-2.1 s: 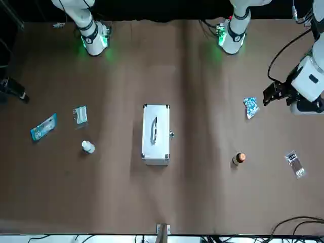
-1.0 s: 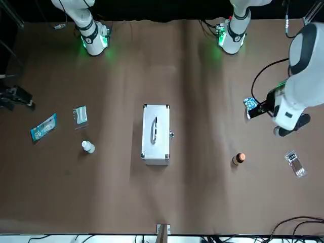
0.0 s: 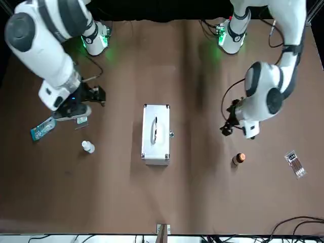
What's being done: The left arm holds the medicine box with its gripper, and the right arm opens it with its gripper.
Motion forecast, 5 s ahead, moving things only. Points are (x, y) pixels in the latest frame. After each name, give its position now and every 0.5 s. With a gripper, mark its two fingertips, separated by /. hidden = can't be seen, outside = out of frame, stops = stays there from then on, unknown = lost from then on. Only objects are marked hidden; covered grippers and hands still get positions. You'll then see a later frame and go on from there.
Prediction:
left gripper: (104, 104)/(103, 107) (129, 112)/(128, 115) (148, 117)/(148, 120) (156, 119)/(155, 122) (158, 119)/(157, 123) (161, 121)/(155, 123) (160, 123)/(154, 123) (158, 124)/(154, 124) (157, 125)/(154, 125) stops
right gripper: (225, 136)/(221, 130) (202, 144)/(198, 139) (187, 149)/(183, 144) (179, 149)/(176, 144) (174, 146)/(172, 140) (173, 143)/(171, 135) stops

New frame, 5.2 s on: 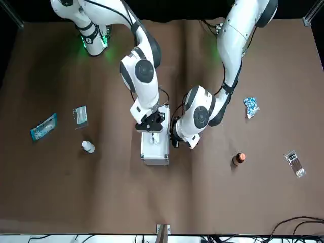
silver medicine box: (155, 134) (154, 133) (152, 132) (149, 132) stops
left gripper: (155, 127)/(152, 127) (147, 123)/(145, 124) (135, 121)/(134, 124) (128, 124)/(127, 126) (122, 130)/(121, 132) (119, 132)/(118, 134) (82, 130)/(82, 133) (41, 123)/(40, 126) (25, 100)/(23, 104) (19, 92)/(18, 96) (24, 97)/(22, 101)
right gripper: (173, 142)/(171, 134) (173, 142)/(171, 134) (173, 142)/(171, 134) (173, 142)/(171, 134) (172, 142)/(170, 134) (173, 143)/(171, 135) (174, 146)/(172, 139) (177, 151)/(174, 145) (193, 156)/(190, 150) (214, 145)/(210, 138) (234, 136)/(230, 129)

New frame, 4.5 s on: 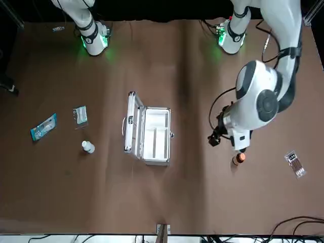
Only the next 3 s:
left gripper: (19, 92)/(17, 96) (24, 96)/(22, 100) (28, 100)/(26, 104) stops
right gripper: (213, 146)/(209, 139) (232, 136)/(228, 129) (250, 128)/(246, 121) (253, 124)/(250, 118) (257, 120)/(255, 115) (257, 114)/(256, 109) (255, 106)/(254, 101)

